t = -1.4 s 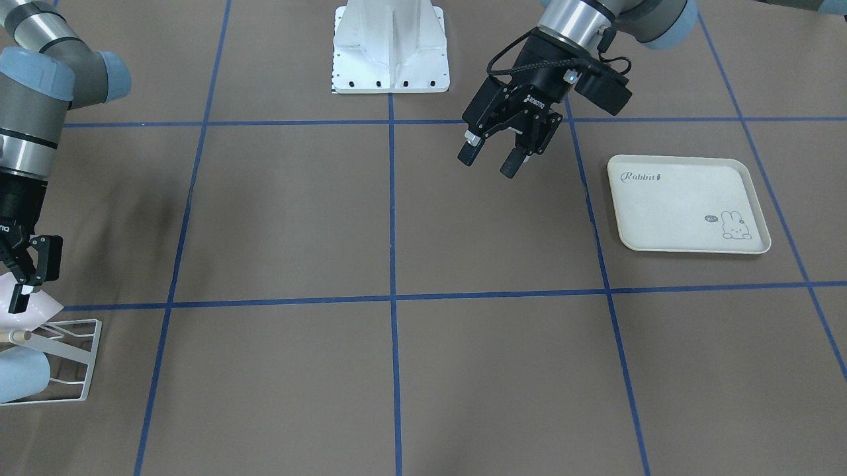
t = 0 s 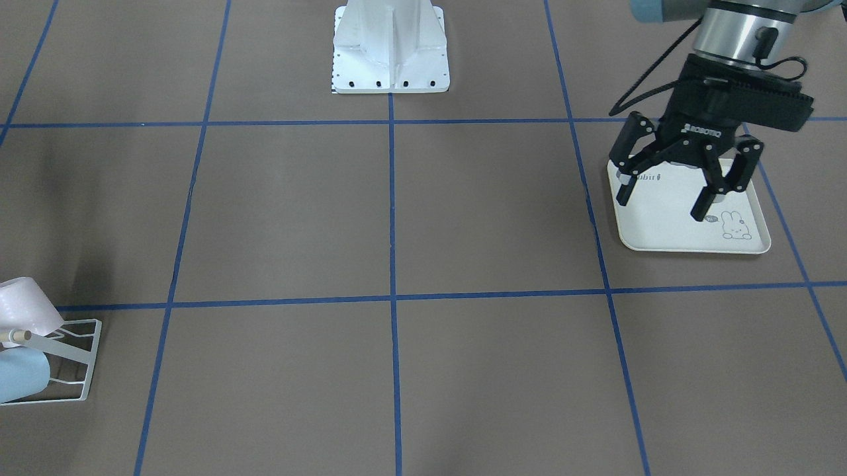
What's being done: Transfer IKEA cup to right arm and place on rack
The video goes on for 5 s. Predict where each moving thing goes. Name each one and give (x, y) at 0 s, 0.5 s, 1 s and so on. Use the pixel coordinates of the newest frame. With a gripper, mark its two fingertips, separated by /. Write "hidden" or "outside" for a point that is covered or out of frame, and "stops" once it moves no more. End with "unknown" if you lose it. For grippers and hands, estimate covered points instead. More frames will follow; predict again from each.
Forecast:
robot's left gripper: (696, 222)/(627, 207) outside/(770, 242) outside outside outside outside outside outside outside outside outside

